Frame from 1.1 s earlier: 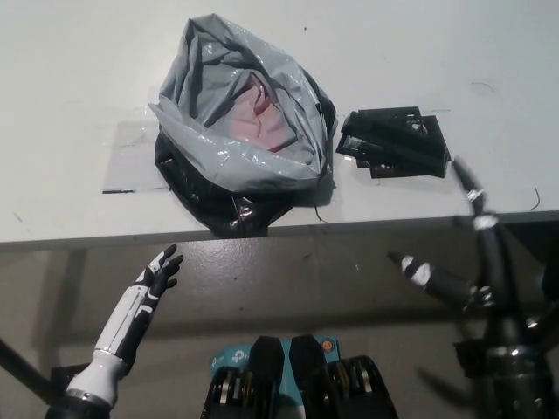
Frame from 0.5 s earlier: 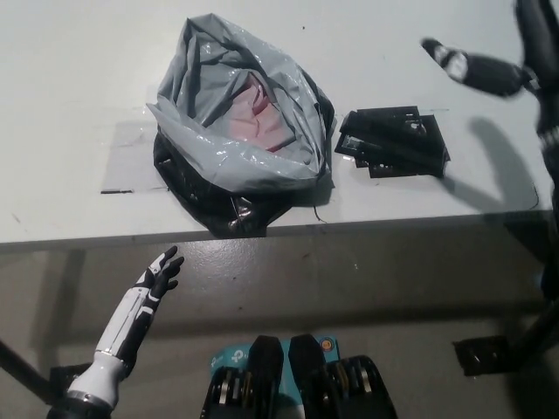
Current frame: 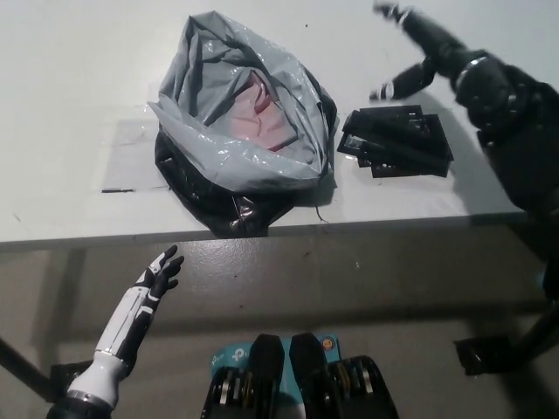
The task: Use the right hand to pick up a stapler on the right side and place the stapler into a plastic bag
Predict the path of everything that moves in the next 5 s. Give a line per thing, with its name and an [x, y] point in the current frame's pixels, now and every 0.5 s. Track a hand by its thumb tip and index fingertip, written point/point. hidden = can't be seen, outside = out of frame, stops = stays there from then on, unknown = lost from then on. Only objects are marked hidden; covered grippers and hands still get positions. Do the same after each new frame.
black stapler: [393, 145] [393, 145] [393, 145] [396, 134] [401, 94] [356, 29] [254, 26] [215, 76] [225, 112] [216, 120] [216, 120]
gray and black plastic bag: [243, 127] [243, 127] [243, 127] [243, 127] [243, 127] [243, 127] [243, 127] [243, 127] [235, 128] [225, 129] [225, 129]
right hand: [370, 97]/[375, 8] [360, 158]/[362, 80] [386, 179]/[393, 116] [398, 147]/[406, 112] [400, 104]/[416, 83] [359, 33]/[377, 25] [258, 34]/[279, 14] [218, 90]/[239, 55] [229, 126]/[246, 71] [242, 101]/[262, 40] [291, 17]/[328, 7]

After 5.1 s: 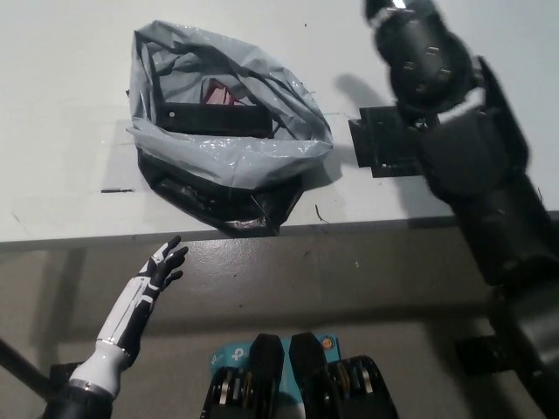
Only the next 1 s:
right hand: [301, 0]/[341, 0] [371, 119]/[433, 38] [373, 255]/[426, 151]

